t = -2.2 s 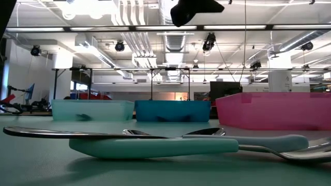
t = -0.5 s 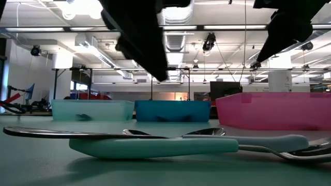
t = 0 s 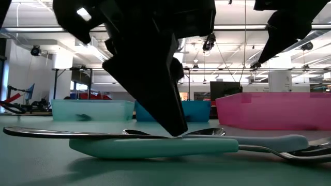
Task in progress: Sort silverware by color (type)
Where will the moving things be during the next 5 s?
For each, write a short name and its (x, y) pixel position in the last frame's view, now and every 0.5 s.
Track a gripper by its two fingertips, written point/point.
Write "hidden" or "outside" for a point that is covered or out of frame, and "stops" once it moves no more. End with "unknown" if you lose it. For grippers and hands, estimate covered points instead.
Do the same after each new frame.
grey-blue-handled spoon: (217, 139) (216, 127) (219, 113) (230, 70) (239, 47) (239, 31) (238, 15) (248, 20) (258, 25) (267, 30) hidden
slender steel spoon: (115, 134) (113, 132) (125, 133) (140, 134) stops
robot's left gripper: (184, 129)/(182, 129) (179, 151)/(179, 153) (202, 127)/(203, 127) (220, 79)/(221, 79) (242, 46)/(243, 46) (219, 43)/(220, 43) (236, 12)/(237, 12) (247, 3)/(248, 3) outside outside outside
robot's right gripper: (262, 63)/(264, 60) (263, 63)/(265, 61) (264, 64)/(266, 62) (251, 45)/(255, 49) (242, 33)/(247, 38) (241, 1)/(246, 11) outside outside outside (252, 10)/(253, 10) (273, 46)/(273, 46)

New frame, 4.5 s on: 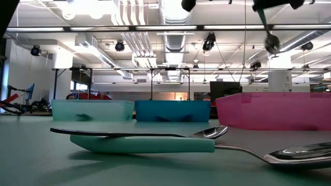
slender steel spoon: (140, 134) (140, 134) (140, 134) (143, 133) (146, 131) (151, 102) (156, 65) (140, 70) (120, 85) (100, 100) (92, 107)
robot's left gripper: outside outside outside (182, 92)/(186, 85) (157, 139)/(161, 140) (156, 145)/(156, 145) (151, 77)/(151, 77) (122, 51)/(122, 52) (101, 76)/(101, 76) (100, 91)/(102, 92) (120, 83)/(125, 80)
robot's right gripper: (252, 10)/(253, 10) (273, 46)/(273, 46) (276, 52)/(277, 52) (285, 62)/(286, 62) (287, 66)/(287, 65) (286, 66)/(287, 65) (279, 64)/(280, 65) (269, 67)/(269, 69) (270, 88)/(270, 87) (271, 96)/(271, 94) (311, 95)/(309, 96)

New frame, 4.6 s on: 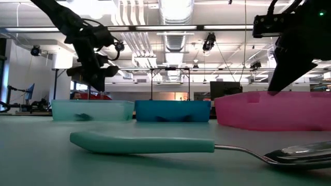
slender steel spoon: (96, 103) (91, 108) (86, 113) (82, 117) stops
robot's left gripper: (100, 91)/(102, 91) (124, 80)/(129, 76) (135, 70)/(139, 66) (137, 68)/(142, 64) (137, 68)/(141, 64) (137, 68)/(141, 64) (135, 71)/(139, 67) (135, 75)/(139, 72) (136, 79)/(141, 76) (139, 77)/(143, 73) (140, 76)/(144, 72)
robot's right gripper: (273, 94)/(273, 93) (330, 95)/(327, 97) (260, 84)/(261, 84) (256, 105)/(258, 103) (284, 114)/(286, 110) (298, 109)/(300, 104) (282, 77)/(286, 79) outside outside outside outside

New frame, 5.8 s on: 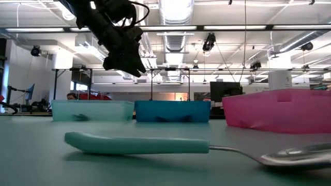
large steel spoon: (318, 148) hidden hidden hidden hidden hidden hidden hidden (163, 23) (112, 71) (94, 100)
robot's left gripper: (140, 76)/(144, 72) (140, 75)/(144, 71) (143, 62)/(145, 57) (167, 2)/outside outside outside outside outside (166, 10)/(166, 10) (110, 73)/(110, 73) (96, 93)/(97, 94)
robot's right gripper: outside outside outside (209, 1)/(209, 1) outside outside outside outside outside (209, 9)/(212, 15) (208, 23)/(211, 28)

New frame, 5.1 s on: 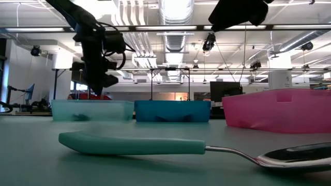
green-handled spoon: (195, 149) (195, 149) (196, 149) (196, 149) (196, 149) (163, 125) (139, 25) (143, 19) (147, 15) (154, 32) (176, 65)
large steel spoon: (92, 104) (87, 118) hidden hidden hidden (87, 118) stops
robot's left gripper: (97, 94)/(98, 95) (126, 91)/(128, 90) (86, 34)/(67, 20) (106, 99)/(84, 92) (106, 176)/outside (116, 123)/(112, 126) (122, 36)/(124, 35) (135, 30)/(138, 26) (141, 23)/(144, 19) (142, 24)/(148, 15) (139, 28)/(151, 14)
robot's right gripper: (211, 23)/(213, 30) (241, 36)/(238, 45) (255, 52)/(251, 59) (261, 55)/(256, 63) (263, 56)/(258, 64) (263, 56)/(260, 63) (199, 32)/(204, 41) (150, 8)/(157, 19) (146, 14)/(153, 25) (151, 24)/(152, 24) (170, 61)/(171, 61)

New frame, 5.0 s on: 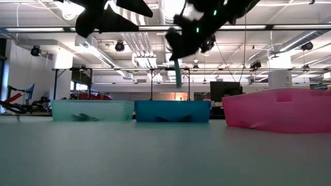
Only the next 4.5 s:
green-handled spoon: (176, 65) (176, 117) stops
robot's left gripper: (139, 28)/(151, 14) (137, 30)/(150, 18) (113, 18)/(121, 11) (77, 42)/(81, 37) (81, 58)/(83, 49) (79, 71)/(80, 63) (81, 64)/(83, 54) (80, 51)/(81, 37) (76, 47)/(75, 32) (76, 47)/(75, 32)
robot's right gripper: (170, 61)/(171, 61) (179, 88)/(183, 86) (187, 44)/(190, 48) (212, 49)/(214, 54) (223, 70)/(225, 75) (238, 91)/(239, 95) (241, 97)/(243, 101) (242, 88)/(244, 93) (259, 98)/(260, 101) (254, 63)/(254, 70)

